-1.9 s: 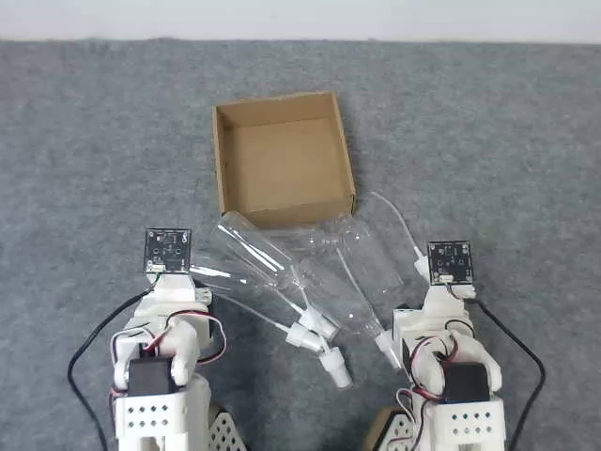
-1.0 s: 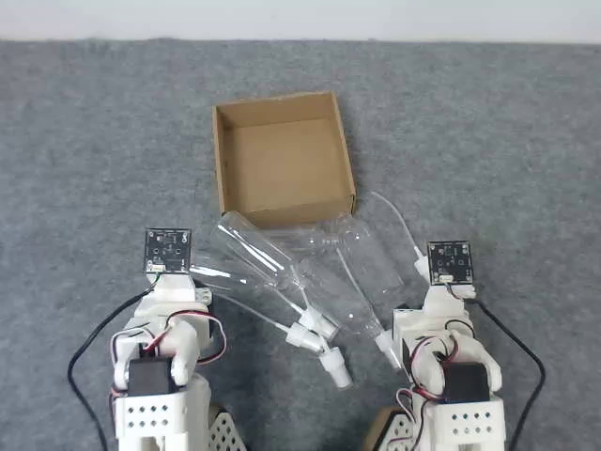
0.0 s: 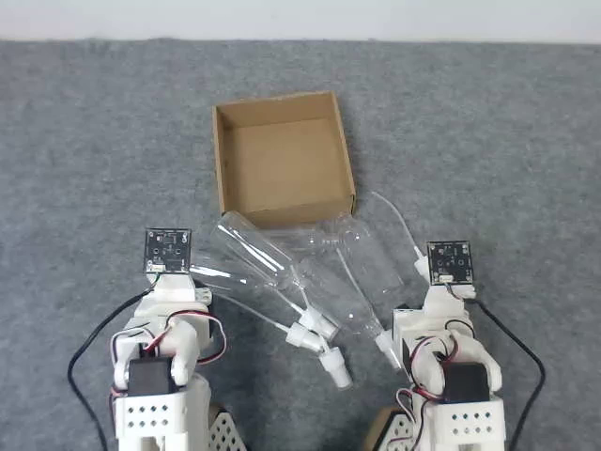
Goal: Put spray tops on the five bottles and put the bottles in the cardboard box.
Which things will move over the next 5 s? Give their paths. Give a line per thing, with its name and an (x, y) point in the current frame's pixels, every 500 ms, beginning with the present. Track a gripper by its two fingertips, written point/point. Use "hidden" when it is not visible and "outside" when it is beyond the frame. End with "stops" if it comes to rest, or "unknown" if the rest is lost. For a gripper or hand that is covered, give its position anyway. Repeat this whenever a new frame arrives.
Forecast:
right gripper: (424, 297)/(434, 296) (424, 297)/(434, 296) (425, 297)/(434, 296) (425, 292)/(435, 291) (425, 270)/(434, 268) (423, 250)/(433, 248) (421, 230)/(431, 227) (406, 223)/(417, 219) (375, 233)/(390, 225) (347, 241)/(377, 226) (337, 247)/(377, 227)

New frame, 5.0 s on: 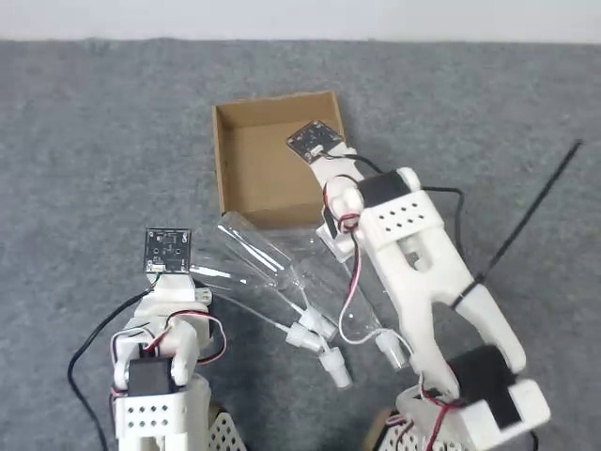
clear plastic bottle: hidden (369, 256) (369, 256) (369, 256) (369, 257) (368, 258) (371, 256) (378, 249) (390, 239) (399, 233) (401, 231)
right gripper: (337, 247)/(377, 227) (339, 253)/(381, 233) (341, 258)/(383, 239) (344, 262)/(384, 243) (345, 265)/(385, 247) (347, 268)/(385, 250) (347, 262)/(388, 243) (351, 254)/(394, 233) (359, 242)/(407, 221) (366, 234)/(418, 214) (366, 231)/(419, 212)

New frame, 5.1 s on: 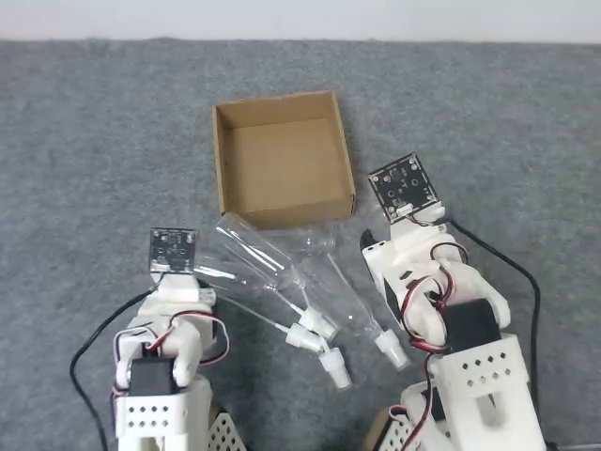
clear plastic bottle: (401, 230) (399, 231) (401, 231) (413, 226) (433, 221) (454, 215) (478, 211) (492, 209) stops
clear plastic bottle: (256, 250) (256, 250) (256, 250) (256, 250) (256, 250) (256, 250) (256, 250) (256, 250) (256, 250) (260, 254) (261, 261)
left gripper: (178, 280)/(188, 280) (181, 267)/(191, 268) (176, 248)/(185, 250) (173, 236)/(182, 240) (196, 258)/(204, 265) (219, 280)/(226, 290) (253, 301)/(257, 319) (280, 306)/(279, 335) (297, 306)/(294, 338) (309, 307)/(304, 335) (310, 313)/(305, 333)
right gripper: (366, 230)/(420, 211) (364, 231)/(418, 212) (367, 231)/(421, 213) (380, 226)/(435, 212) (399, 217)/(455, 208) (417, 208)/(475, 204) (442, 200)/(500, 203) (457, 195)/(515, 201) stops

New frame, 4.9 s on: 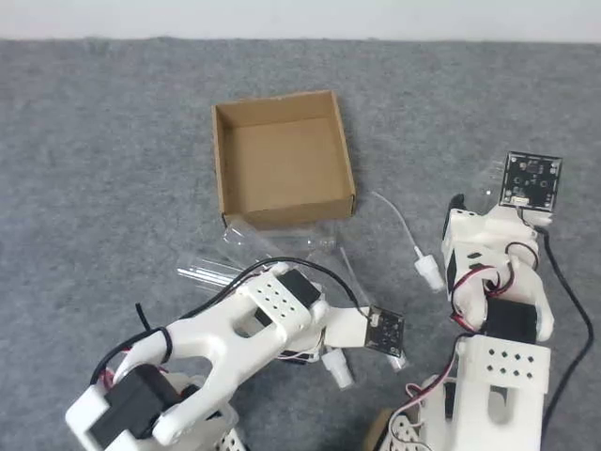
clear plastic bottle: (494, 209) (494, 209) (494, 209) (494, 209) (491, 212) (486, 210) (482, 208) (471, 207) (454, 206) (442, 207) (440, 211)
white spray top with tube: hidden hidden hidden hidden hidden hidden (311, 262) (303, 241) (294, 230) (273, 214) (269, 210)
clear plastic bottle: (261, 258) (262, 272) (249, 289) stops
clear plastic bottle: (225, 276) (217, 296) (208, 319) stops
white spray top with tube: (327, 349) (324, 359) (321, 365) stops
left gripper: (312, 310)/(306, 331) (303, 325)/(301, 340) (285, 324)/(283, 340) (282, 321)/(281, 338) (296, 307)/(300, 324) (306, 277)/(315, 293) (316, 246)/(331, 261) (302, 219)/(324, 232) (287, 214)/(314, 219) (254, 192)/(285, 193) (247, 187)/(279, 187)
right gripper: (459, 195)/(517, 201) (459, 195)/(517, 201) (459, 195)/(517, 201) (459, 195)/(517, 201) (456, 199)/(515, 205) (451, 196)/(509, 202) (446, 194)/(504, 198) (436, 194)/(494, 196) (420, 194)/(478, 193) (407, 197)/(466, 195) (408, 199)/(466, 197)

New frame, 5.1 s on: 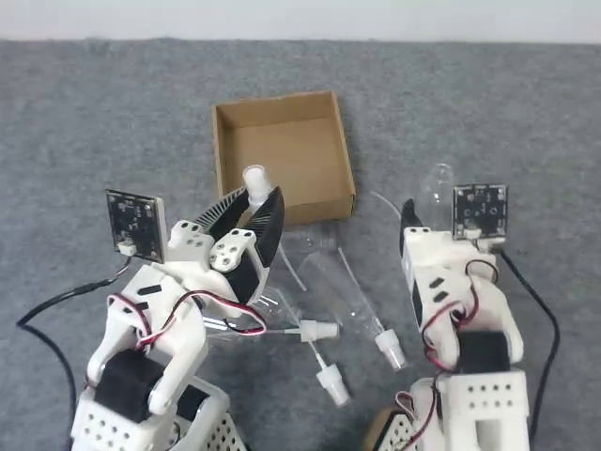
clear plastic bottle: (440, 212) (426, 220) (409, 226) (391, 230) (378, 235) (366, 240) (359, 244) (351, 247) stops
white spray top with tube: (269, 210) (244, 202) (228, 195) (215, 188) (202, 184) (189, 181) (186, 180) (197, 183) (208, 188) (221, 192) (245, 196)
left gripper: (247, 187)/(279, 187) (220, 179)/(249, 174) (203, 174)/(230, 166) (189, 170)/(213, 159) (175, 170)/(192, 156) (161, 170)/(170, 153) (158, 170)/(165, 152) (169, 172)/(177, 154) (180, 175)/(188, 158) (192, 178)/(202, 162) (215, 182)/(229, 169)
right gripper: (408, 199)/(467, 197) (394, 205)/(450, 200) (376, 211)/(429, 202) (358, 217)/(408, 204) (346, 226)/(392, 207) (335, 237)/(378, 211) (332, 245)/(368, 213) (327, 254)/(357, 217) stops

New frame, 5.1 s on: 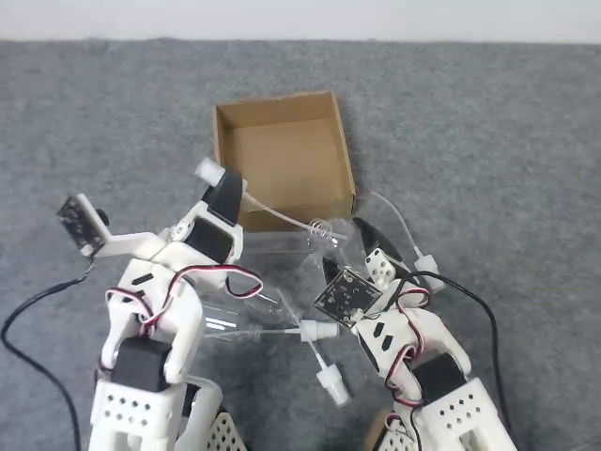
white spray top with tube: (250, 197) (265, 202) (288, 213) (312, 227) (325, 237) (328, 239) (329, 239) (331, 238) (335, 236) (342, 234) (341, 231)
left gripper: (220, 182)/(235, 170) (236, 185)/(253, 174) (261, 195)/(281, 185) (285, 210)/(308, 204) (298, 224)/(328, 219) (303, 232)/(340, 230) (306, 238)/(351, 239) (299, 234)/(345, 240) (275, 221)/(319, 224) (242, 205)/(286, 200) (242, 196)/(284, 189)
right gripper: (326, 256)/(355, 218) (325, 257)/(354, 218) (324, 257)/(353, 219) (324, 257)/(353, 219) (328, 259)/(356, 219) (328, 259)/(356, 219) (328, 258)/(355, 218) (329, 256)/(355, 216) (327, 252)/(357, 216) (323, 246)/(361, 218) (317, 243)/(359, 218)

